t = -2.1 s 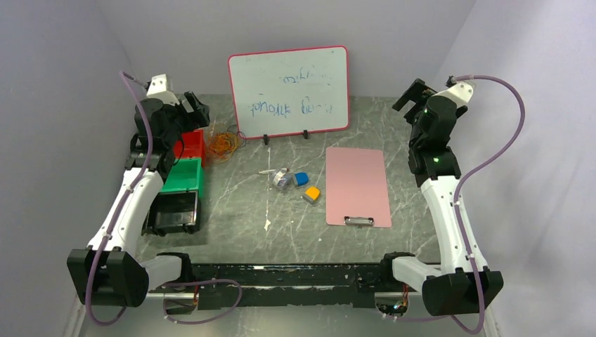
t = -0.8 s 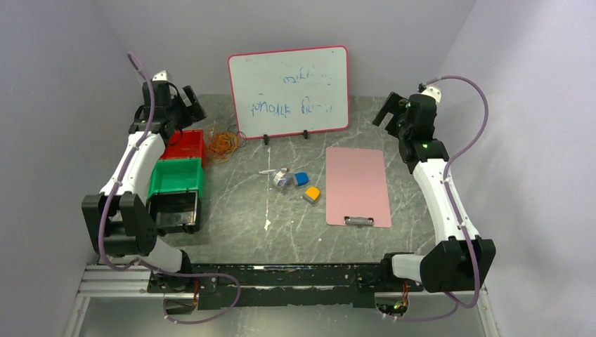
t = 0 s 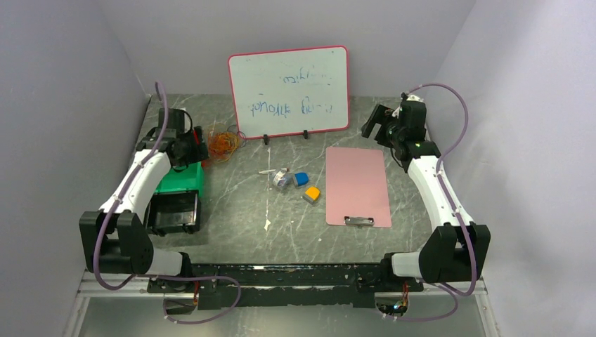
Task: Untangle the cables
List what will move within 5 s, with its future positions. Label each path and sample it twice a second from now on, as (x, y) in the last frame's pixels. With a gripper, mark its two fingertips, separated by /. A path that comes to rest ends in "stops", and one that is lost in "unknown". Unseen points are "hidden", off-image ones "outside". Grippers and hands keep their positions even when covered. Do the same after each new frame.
robot's left gripper: (189, 162)/(208, 157) (193, 172)/(204, 168) (198, 174)/(203, 173) (195, 172)/(196, 171) (193, 159)/(194, 158) (192, 161)/(201, 150) (182, 145)/(198, 137) (188, 157)/(209, 157) (192, 166)/(212, 168) (192, 176)/(206, 178) (197, 176)/(204, 176)
robot's right gripper: (363, 128)/(386, 137) (363, 131)/(383, 138) (364, 133)/(381, 139) (364, 133)/(380, 139) (364, 133)/(380, 139) (364, 134)/(379, 140) (363, 134)/(379, 141) (356, 136)/(372, 142) (353, 136)/(369, 142) stops

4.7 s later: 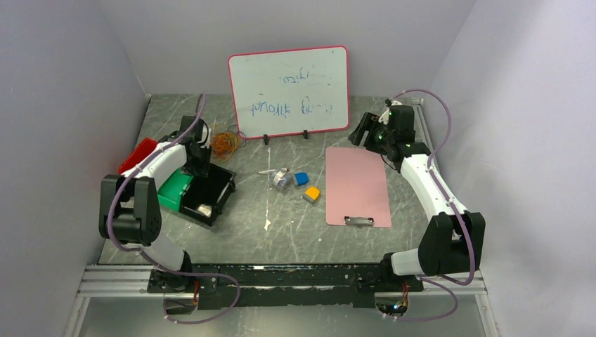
joined red, green and black bins: (174, 181) (185, 187) (195, 189) (206, 190) (202, 193) (202, 193) (205, 190) stops
robot's left gripper: (194, 175)/(204, 176) (202, 175)/(208, 175) (222, 171)/(228, 170) (221, 175)/(227, 174) (213, 176)/(219, 175) (218, 174)/(223, 173) (221, 172)/(234, 168) (191, 145)/(210, 137) (153, 161)/(172, 149) (149, 161)/(168, 149) (147, 161)/(166, 148)
robot's right gripper: (349, 137)/(366, 143) (349, 137)/(366, 143) (348, 137)/(365, 143) (348, 137)/(366, 143) (346, 138)/(364, 144) (346, 139)/(363, 144) (344, 138)/(364, 144) (305, 140)/(328, 140) (228, 165)/(250, 157) (216, 177)/(235, 170) (222, 176)/(231, 172)

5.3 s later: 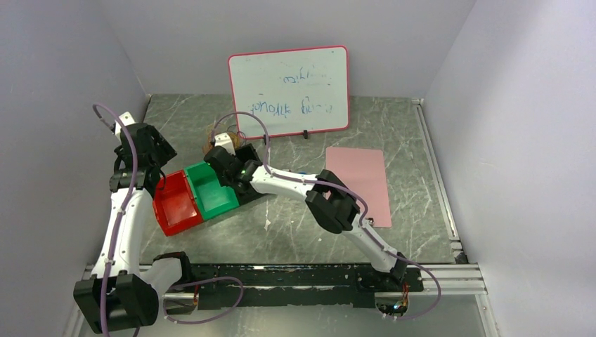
joined red, green and black bins: (210, 190) (210, 182) (259, 156) (345, 147) (358, 166) stops
yellow cable: (222, 144) (222, 144) hidden (222, 144) (222, 144) (222, 144) (222, 144) (222, 144) (222, 144) (221, 148) (222, 157)
robot's left gripper: (147, 160)/(165, 148) (128, 137)/(148, 123) (129, 132)/(149, 119) (146, 139)/(165, 128) (157, 140)/(174, 130) (161, 141)/(178, 132) (164, 144)/(184, 135) (176, 144)/(196, 135) (200, 126)/(215, 118) (215, 139)/(230, 133) (218, 151)/(229, 149)
robot's right gripper: (223, 176)/(229, 173) (222, 166)/(228, 163) (278, 137)/(285, 136) (367, 144)/(374, 146) (379, 164)/(385, 166) (376, 165)/(382, 167) (370, 159)/(383, 162) (373, 145)/(391, 150) (361, 150)/(379, 153) stops

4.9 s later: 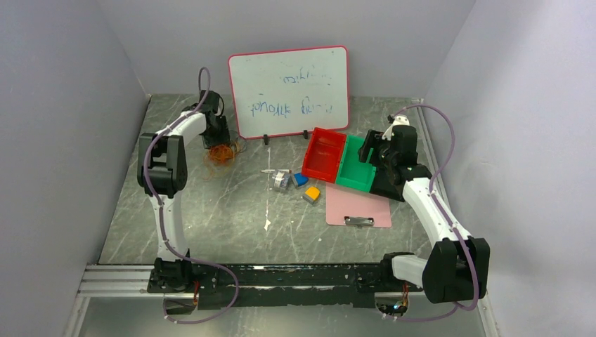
tangle of orange and dark cables: (223, 152) (231, 178) (238, 199) stops
yellow cable: (221, 154) (228, 179) (237, 199) stops
robot's left gripper: (218, 149)/(230, 147) (228, 172)/(236, 171) (238, 187)/(252, 187) (222, 164)/(240, 162) (198, 117)/(217, 112) (195, 123)/(214, 119) (189, 123)/(206, 118) (188, 124)/(205, 119) (191, 125)/(208, 121) stops
robot's right gripper: (360, 151)/(377, 154) (356, 150)/(372, 153) (353, 148)/(370, 152) (362, 143)/(380, 149) (361, 141)/(379, 147) (302, 133)/(321, 132) (260, 155)/(277, 150) (248, 170)/(260, 163) (248, 180)/(256, 175) (246, 190)/(253, 185) (245, 187)/(250, 183)

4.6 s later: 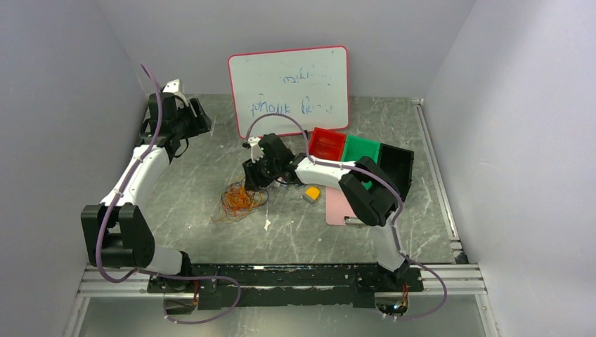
yellow cable: (240, 198) (240, 198) (241, 197) (243, 193) (246, 191) (248, 187) (254, 171) (272, 154) (294, 133) (318, 117) (349, 108)
robot's left gripper: (194, 126)/(210, 121) (194, 126)/(211, 122) (194, 127)/(212, 122) (202, 153)/(221, 144) (224, 173)/(242, 166) (231, 183)/(250, 176) (232, 188)/(250, 183) (233, 188)/(249, 183) (234, 187)/(246, 183) stops
robot's right gripper: (245, 189)/(251, 184) (244, 185)/(247, 182) (245, 181)/(245, 181) (248, 167)/(248, 167) (252, 162)/(252, 162) (253, 153)/(253, 153) (261, 131)/(261, 131) (296, 105)/(296, 105) (324, 86)/(324, 86) (356, 68)/(356, 68) (394, 60)/(394, 60)

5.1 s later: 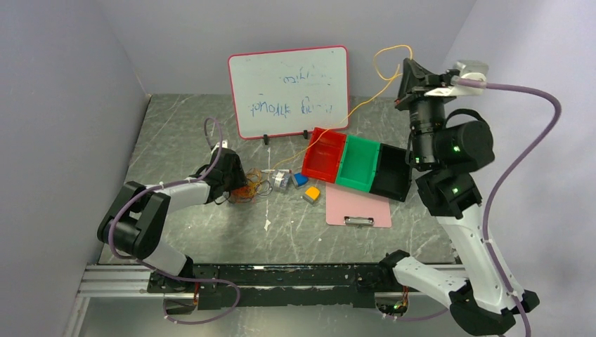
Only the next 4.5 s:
yellow cable: (359, 105) (389, 113) (404, 109) (362, 111) (341, 115) (336, 111) (337, 92) (339, 77) (343, 71) (343, 61)
robot's left gripper: (236, 183)/(247, 179) (239, 180)/(244, 179) (237, 182)/(243, 180) (226, 168)/(242, 164) (224, 129)/(243, 127) (230, 119)/(247, 119) (231, 123)/(248, 124) stops
robot's right gripper: (409, 58)/(409, 58) (440, 58)/(440, 58) (424, 58)/(424, 58) (387, 52)/(387, 52) (352, 66)/(352, 66) (351, 54)/(351, 54) (353, 22)/(353, 22) (363, 21)/(363, 21) (362, 17)/(362, 17) outside

